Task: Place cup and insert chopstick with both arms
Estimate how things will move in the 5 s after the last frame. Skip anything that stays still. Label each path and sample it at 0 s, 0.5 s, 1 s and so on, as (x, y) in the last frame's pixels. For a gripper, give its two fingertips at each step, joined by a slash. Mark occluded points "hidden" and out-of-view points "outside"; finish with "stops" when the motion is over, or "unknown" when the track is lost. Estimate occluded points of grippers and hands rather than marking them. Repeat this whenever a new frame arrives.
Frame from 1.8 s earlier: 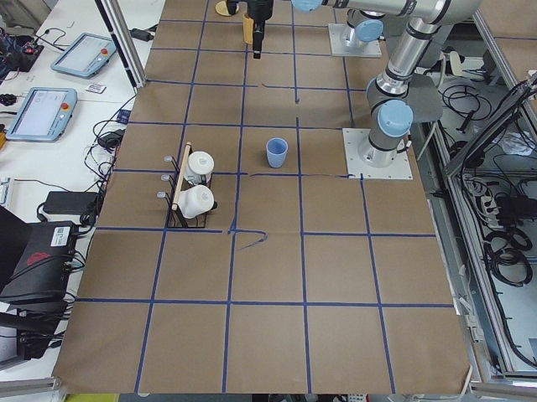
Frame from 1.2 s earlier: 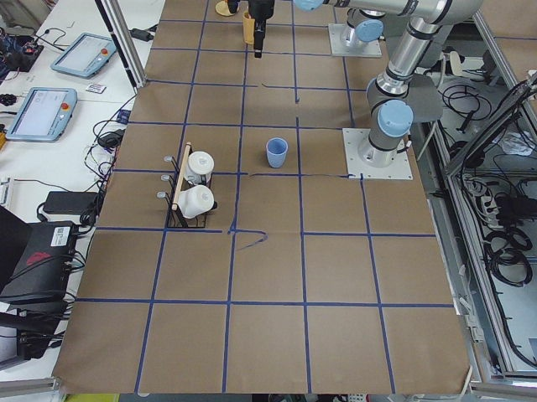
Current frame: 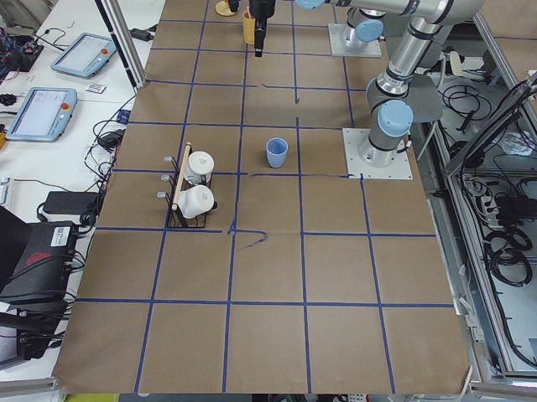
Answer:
light blue cup: (277, 152) (277, 152) (277, 152) (277, 152) (277, 152) (276, 152) (275, 152) (274, 152) (263, 142) (250, 121) (244, 101)
robot's left gripper: (259, 58)/(260, 41) (259, 58)/(261, 41) (260, 59)/(261, 42) (268, 82)/(269, 65) (279, 121)/(281, 104) (278, 142)/(280, 126) (278, 146)/(280, 134) (277, 142)/(277, 141) (265, 133)/(265, 132) (250, 111)/(250, 110) (238, 83)/(238, 82)
robot's right gripper: outside outside (248, 7)/(233, 0) (256, 15)/(240, 12) (261, 14)/(243, 13) (262, 15)/(244, 16) (260, 14)/(242, 15) (261, 17)/(243, 20) (257, 18)/(245, 21) (254, 18)/(245, 20) (252, 18)/(246, 19)

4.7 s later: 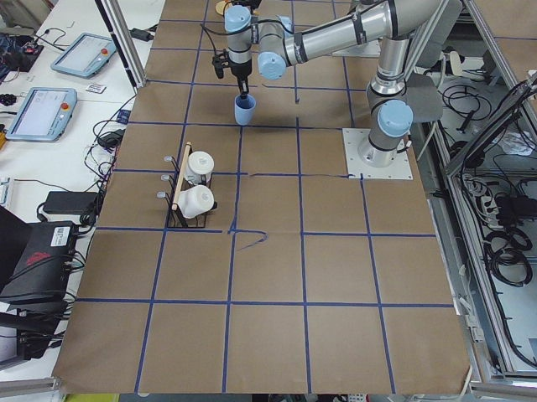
light blue cup: (244, 110) (243, 94) (243, 78) (241, 74) stops
robot's left gripper: (244, 99)/(244, 99) (238, 70)/(238, 69) (242, 65)/(242, 64) (241, 66)/(240, 61) (237, 53)/(234, 39) (250, 44)/(249, 28) (256, 49)/(257, 33) (244, 54)/(246, 37) (249, 57)/(251, 40) (257, 56)/(256, 39) (259, 57)/(258, 39)
robot's right gripper: (253, 18)/(245, 19) (251, 17)/(247, 18) (251, 17)/(247, 18) (249, 15)/(247, 16) (246, 6)/(244, 6) outside outside outside (235, 17)/(233, 17) (234, 29)/(233, 28) (237, 40)/(236, 40)

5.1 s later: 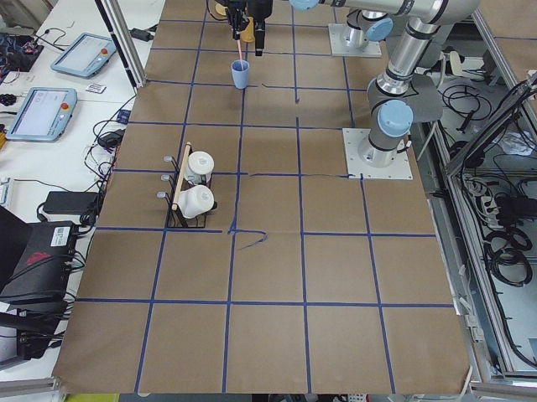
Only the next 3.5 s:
robot's right gripper: (238, 42)/(237, 42) (238, 38)/(232, 33) (237, 10)/(229, 2) outside outside outside stops

